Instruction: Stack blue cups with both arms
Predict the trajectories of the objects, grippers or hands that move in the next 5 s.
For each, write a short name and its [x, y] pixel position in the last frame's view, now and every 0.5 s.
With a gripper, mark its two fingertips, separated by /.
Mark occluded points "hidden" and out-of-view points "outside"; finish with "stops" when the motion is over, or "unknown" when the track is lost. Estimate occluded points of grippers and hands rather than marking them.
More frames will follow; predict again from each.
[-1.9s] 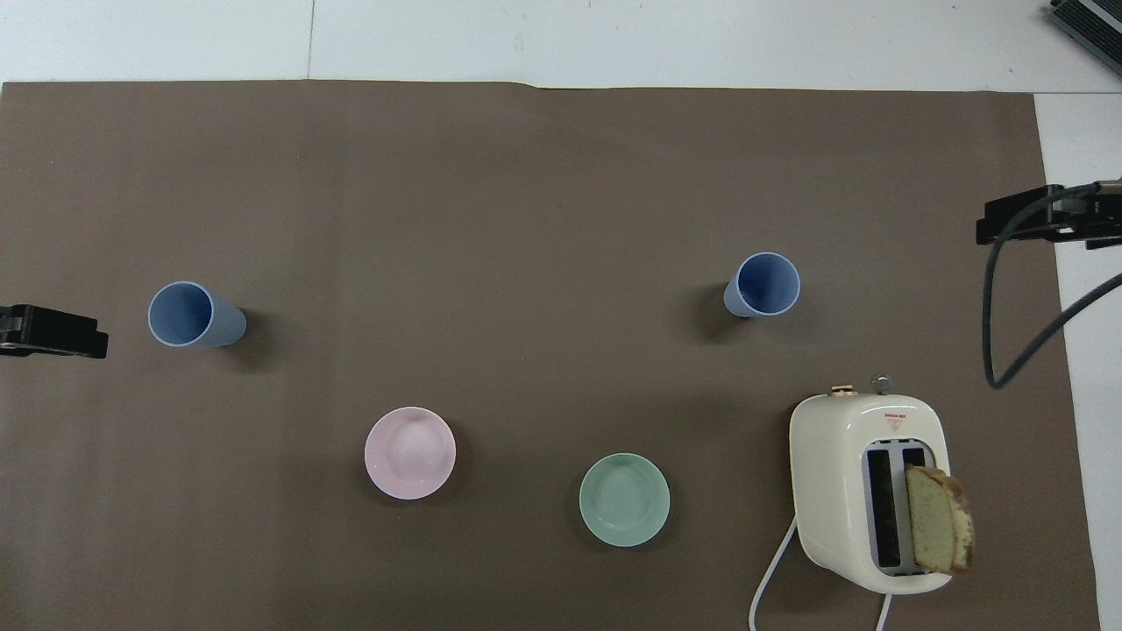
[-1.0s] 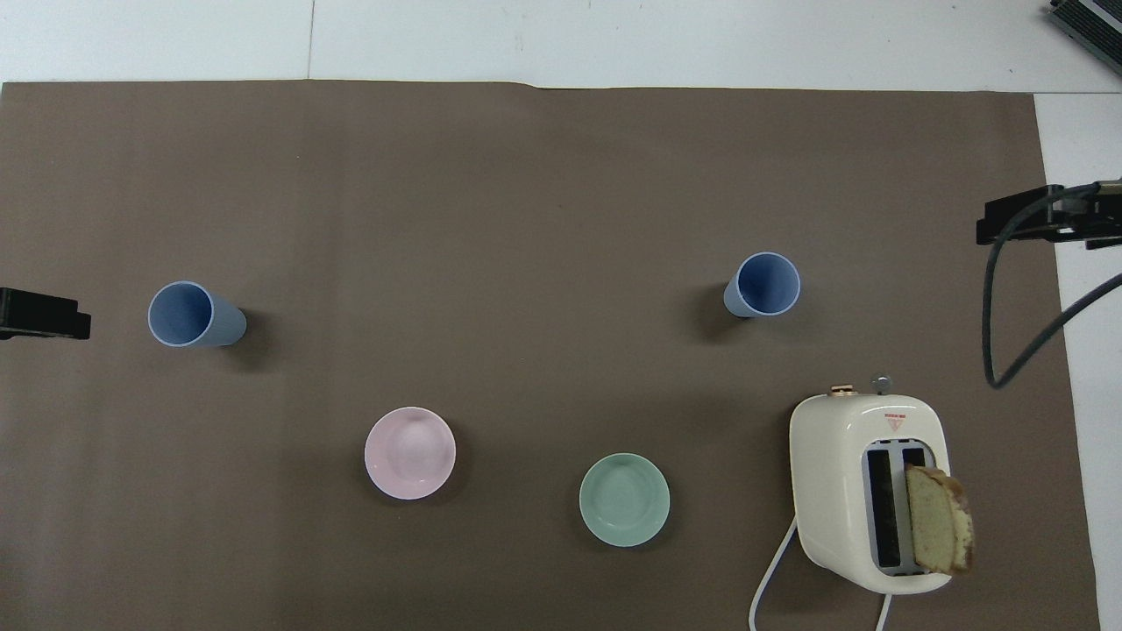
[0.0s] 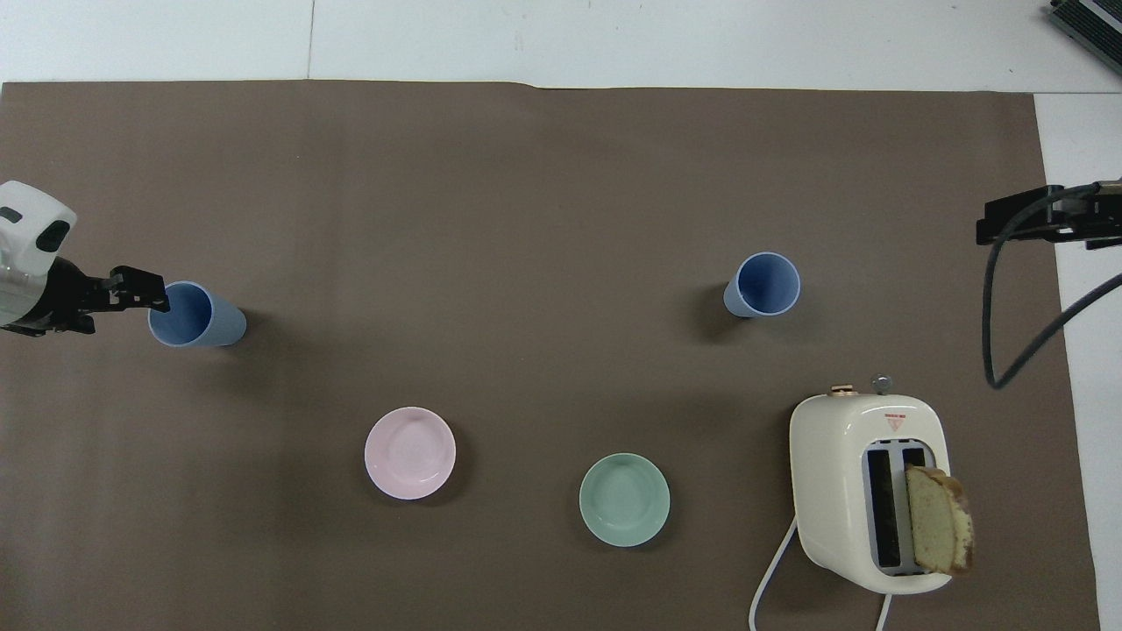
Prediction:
blue cup: [195, 315] [195, 315] [196, 302] [209, 271] [349, 270] [475, 290] [519, 299] stops
robot's left gripper: [143, 301]/[70, 323] [172, 317]/[104, 340] [168, 327]/[145, 335] [144, 280]/[141, 281] [307, 281]/[304, 282] [439, 301]/[437, 302] [487, 308]/[485, 309] [495, 316]/[493, 317] [499, 294]/[454, 313] [406, 269]/[333, 293] [286, 286]/[202, 298]
robot's right gripper: [1088, 236]/[985, 232] [1088, 236]/[985, 232] [1088, 236]/[985, 232] [1088, 236]/[985, 232] [1088, 236]/[985, 232] [1088, 236]/[985, 232] [1088, 236]/[985, 232] [1088, 236]/[985, 232] [1088, 236]/[984, 233] [998, 251]/[908, 254] [883, 249]/[812, 254]

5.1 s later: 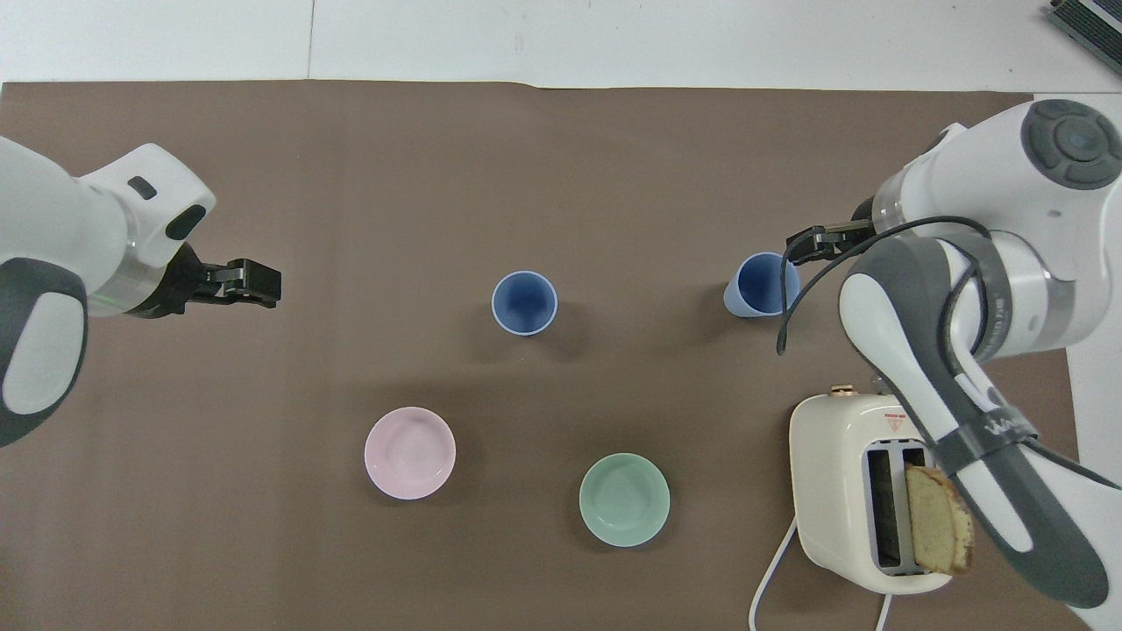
blue cup: [763, 286] [763, 286] [761, 285] [749, 276] [684, 265] [608, 257] [547, 279] [527, 284] stops
robot's left gripper: [269, 292]/[183, 301] [174, 318]/[84, 311] [83, 321]/outside [52, 338]/outside [55, 335]/outside stops
robot's right gripper: [866, 252]/[798, 258] [833, 276]/[769, 283] [795, 283]/[769, 286] [775, 275]/[772, 275] [727, 266]/[724, 266] [638, 261]/[634, 261] [580, 285]/[576, 285] [562, 285]/[559, 285] [559, 285]/[556, 285] [552, 289]/[549, 289] [555, 292]/[552, 293]

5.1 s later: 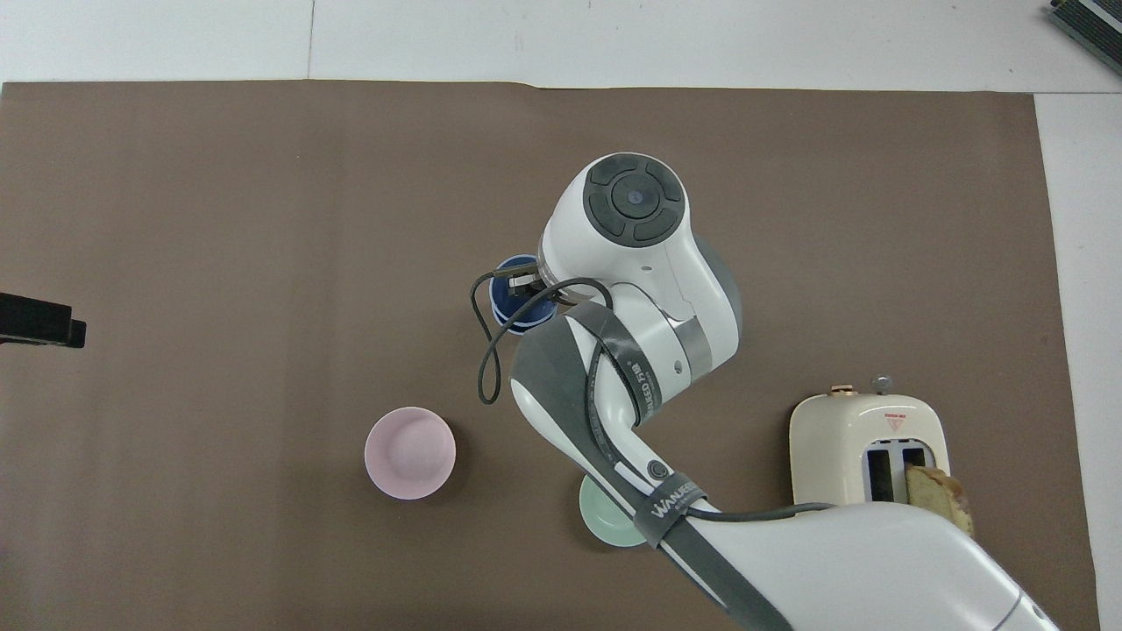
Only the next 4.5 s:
robot's right gripper: [555, 293]/[552, 293] [560, 293]/[550, 294] [581, 289]/[530, 294] [645, 262]/[573, 265] [777, 216]/[697, 214] [925, 204]/[832, 207] [994, 221]/[892, 227] [1080, 239]/[970, 241] [1066, 259]/[958, 261] [1069, 262]/[963, 262]

